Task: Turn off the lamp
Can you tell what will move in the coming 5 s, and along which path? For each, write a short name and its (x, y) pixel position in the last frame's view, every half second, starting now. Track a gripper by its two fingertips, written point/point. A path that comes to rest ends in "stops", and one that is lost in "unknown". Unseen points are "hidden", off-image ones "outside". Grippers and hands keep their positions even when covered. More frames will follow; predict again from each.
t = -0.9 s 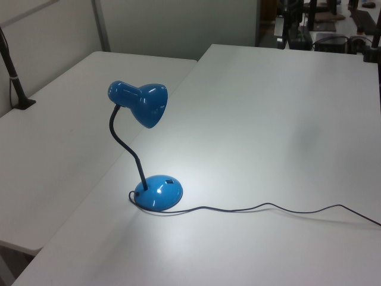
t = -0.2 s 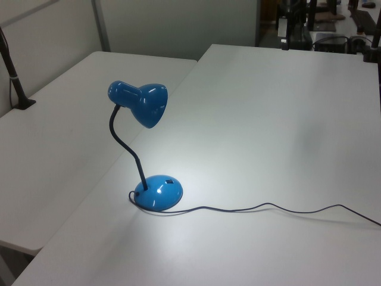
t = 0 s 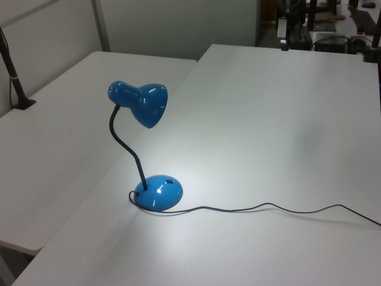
gripper: (297, 40)/(286, 50) (294, 44)/(285, 53) (275, 72)/(275, 72) (240, 106)/(240, 106) (205, 146)/(206, 146) (193, 160)/(193, 160) (176, 172)/(176, 172) (173, 181)/(173, 181) (174, 182)/(174, 182) (174, 179)/(174, 179) (172, 179)/(172, 179)

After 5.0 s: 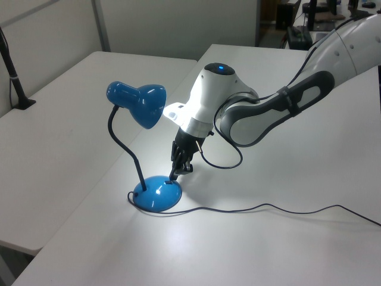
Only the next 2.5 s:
gripper: (172, 179)/(172, 179) (172, 184)/(172, 184) (173, 183)/(173, 184) (199, 136)/(199, 137) (252, 75)/(249, 79) (282, 45)/(273, 53)

